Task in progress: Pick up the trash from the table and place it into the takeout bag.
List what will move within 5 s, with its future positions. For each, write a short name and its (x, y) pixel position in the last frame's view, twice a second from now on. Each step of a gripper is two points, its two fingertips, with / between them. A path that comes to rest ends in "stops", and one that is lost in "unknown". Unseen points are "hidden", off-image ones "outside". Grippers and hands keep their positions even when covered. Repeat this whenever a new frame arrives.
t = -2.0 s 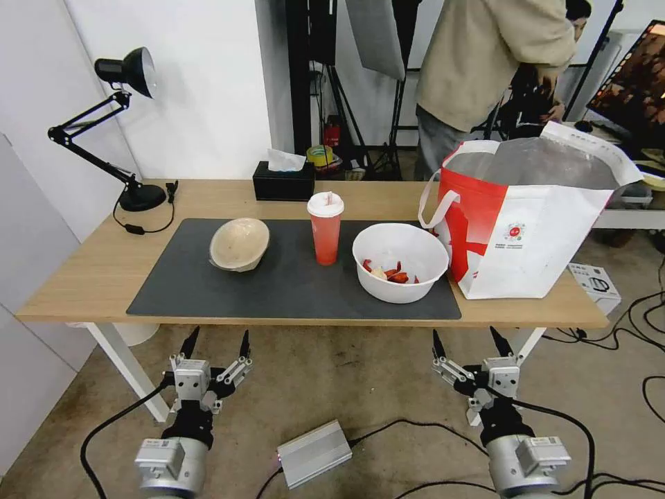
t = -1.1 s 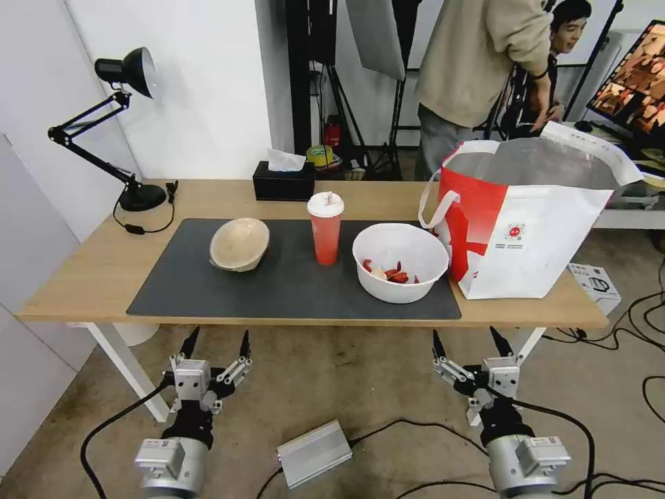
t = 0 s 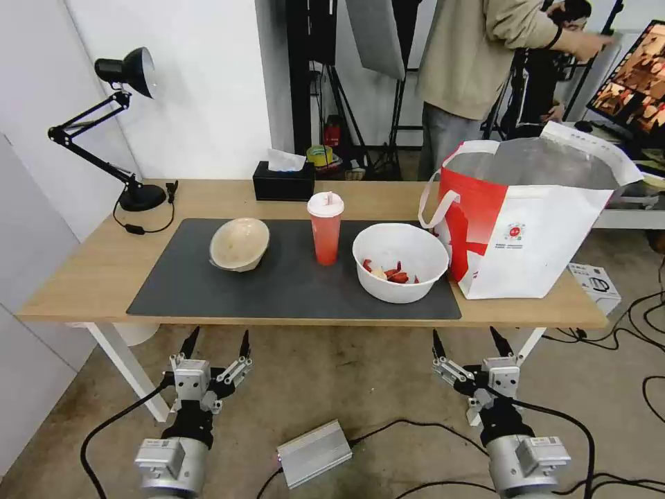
robot's left gripper: (197, 331)/(247, 333) (197, 331)/(247, 333) (199, 326)/(252, 322) (189, 306)/(247, 305) (185, 307)/(243, 306) (180, 309)/(238, 308) (184, 312)/(240, 312) (182, 317)/(238, 316) (184, 320)/(239, 320) stops
robot's right gripper: (492, 330)/(436, 333) (492, 330)/(436, 333) (495, 323)/(441, 326) (519, 302)/(466, 307) (501, 256)/(447, 274) (471, 238)/(421, 269) (424, 239)/(386, 280) (414, 238)/(382, 282) (414, 236)/(385, 281) (420, 256)/(398, 296) (419, 259)/(398, 298)

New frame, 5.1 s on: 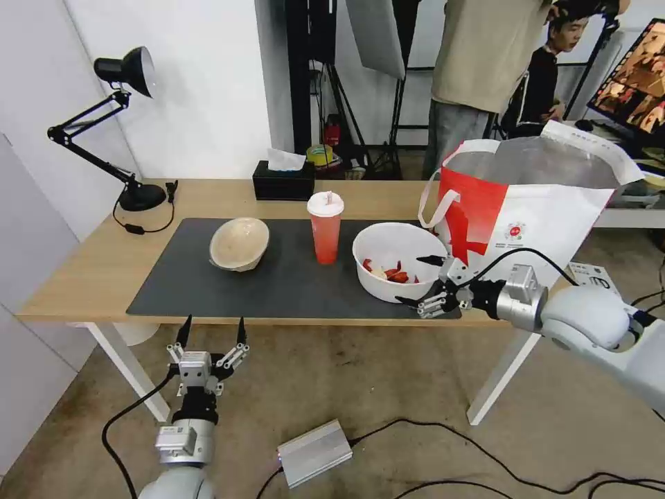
white plastic bowl with food scraps: (400, 262) (400, 262) (400, 262) (403, 250) (402, 242) (406, 238) (415, 232) (413, 230) (409, 227) (406, 225) (399, 221)
red and white takeout bag: (526, 210) (526, 210) (526, 210) (526, 210) (526, 210) (532, 210) (543, 209) stops
robot's left gripper: (189, 320)/(243, 320) (191, 322)/(245, 322) (194, 323)/(246, 323) (194, 322)/(246, 323) (195, 323)/(247, 323) (201, 324)/(251, 324) (203, 325)/(254, 326) stops
robot's right gripper: (419, 259)/(397, 298) (418, 261)/(397, 298) (417, 263)/(398, 298) (413, 266)/(394, 299) (410, 271)/(397, 294) (404, 274)/(401, 280) (400, 271)/(399, 271) (394, 265)/(394, 265) (390, 262)/(390, 262) (387, 262)/(387, 263) (380, 265)/(380, 265)

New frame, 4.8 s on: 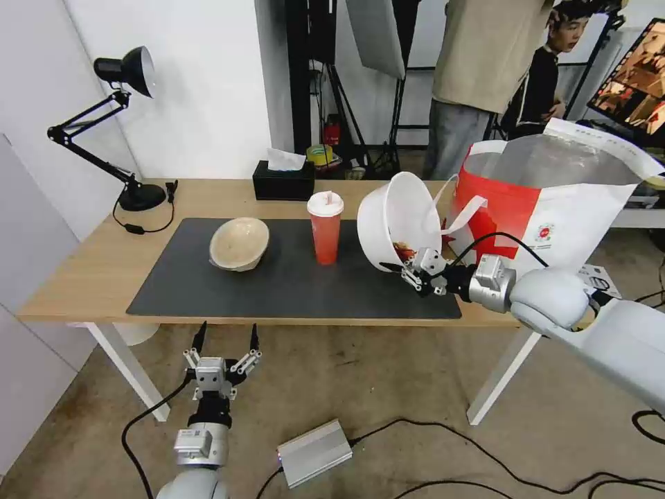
white plastic bowl with food scraps: (400, 222) (398, 219) (395, 208) (397, 203) (414, 193) (446, 173) (488, 158) (542, 144) (592, 118) (617, 115) (632, 107)
robot's left gripper: (204, 326)/(256, 327) (199, 326)/(253, 328) (194, 324)/(250, 326) (197, 322)/(252, 324) (202, 323)/(256, 325) (207, 322)/(260, 326) (212, 319)/(264, 324) (218, 318)/(269, 324) (224, 317)/(274, 325) stops
robot's right gripper: (382, 264)/(382, 264) (381, 263)/(381, 263) (379, 257)/(379, 258) (380, 258)/(380, 259) (400, 252)/(400, 252) (436, 234)/(435, 234) (478, 221)/(478, 221) (527, 208)/(527, 209) (576, 182)/(576, 182) (597, 180)/(597, 181) (607, 170)/(607, 170)

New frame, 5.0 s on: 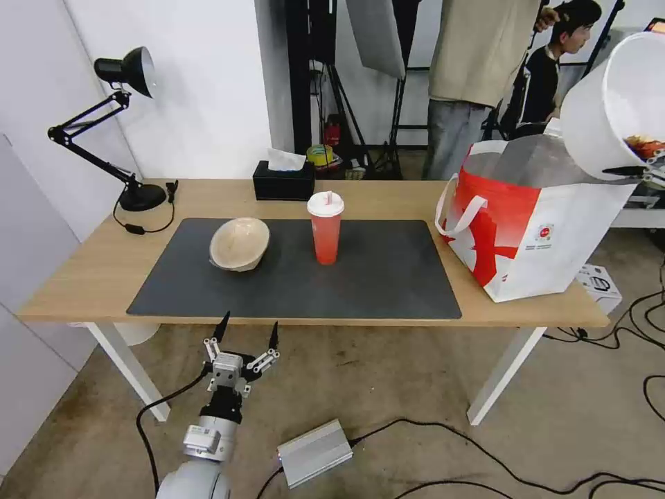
white plastic bowl with food scraps: (632, 107) (582, 104) (544, 102) (549, 105) (555, 107) (562, 116) (566, 128) (566, 127) (564, 133) (556, 168) hidden
robot's left gripper: (228, 316)/(277, 325) (227, 319)/(277, 328) (216, 328)/(266, 335) (218, 325)/(268, 332) (219, 324)/(268, 332) (219, 325)/(268, 332) (221, 325)/(271, 332) stops
robot's right gripper: (607, 170)/(607, 170) (574, 175)/(574, 175) (518, 159)/(518, 159) (519, 155)/(519, 155) (529, 156)/(529, 157) (542, 167)/(542, 168) (546, 180)/(546, 180) (545, 176)/(545, 176) (545, 175)/(545, 175) (546, 167)/(539, 188) (552, 153)/(536, 200)

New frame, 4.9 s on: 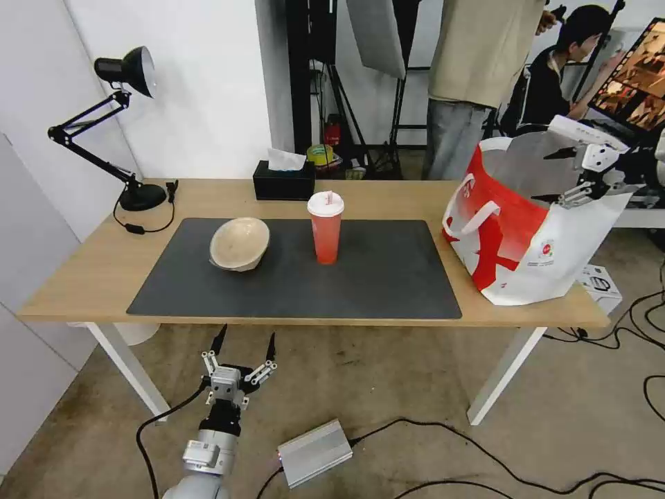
robot's left gripper: (225, 328)/(274, 336) (224, 327)/(274, 335) (219, 322)/(269, 330) (210, 321)/(263, 329) (202, 317)/(256, 326) (190, 311)/(248, 318) (173, 316)/(233, 321) (175, 307)/(235, 313) (178, 305)/(238, 311) stops
robot's right gripper: (550, 156)/(536, 198) (556, 142)/(538, 191) (562, 112)/(537, 166) (575, 84)/(539, 141) (592, 46)/(537, 107) (558, 32)/(495, 90) (519, 84)/(461, 125) (531, 131)/(472, 162) (515, 203)/(459, 229) (501, 246)/(449, 270) (489, 279)/(438, 302)

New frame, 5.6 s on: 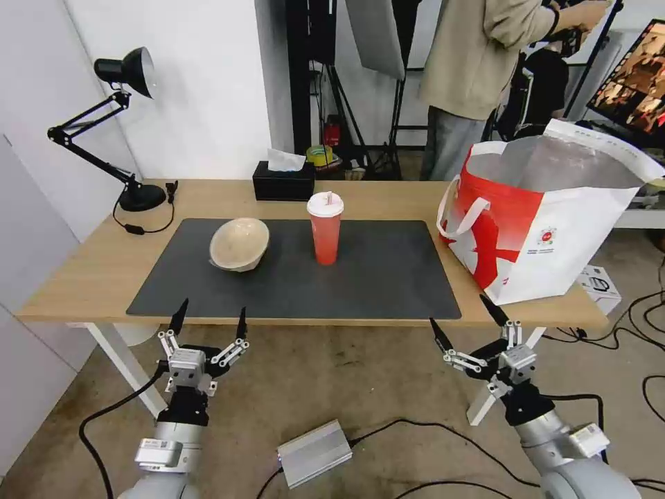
robot's left gripper: (185, 304)/(245, 311) (185, 306)/(245, 313) (187, 303)/(246, 310) (180, 303)/(240, 308) (178, 309)/(238, 314) (177, 315)/(237, 320) stops
robot's right gripper: (483, 298)/(433, 320) (467, 297)/(419, 321) (467, 275)/(418, 300) (447, 260)/(404, 286) (411, 241)/(376, 267) (401, 226)/(368, 248) (389, 226)/(358, 248) (376, 232)/(346, 253) (362, 232)/(332, 254) (352, 229)/(322, 250) (345, 228)/(315, 248)

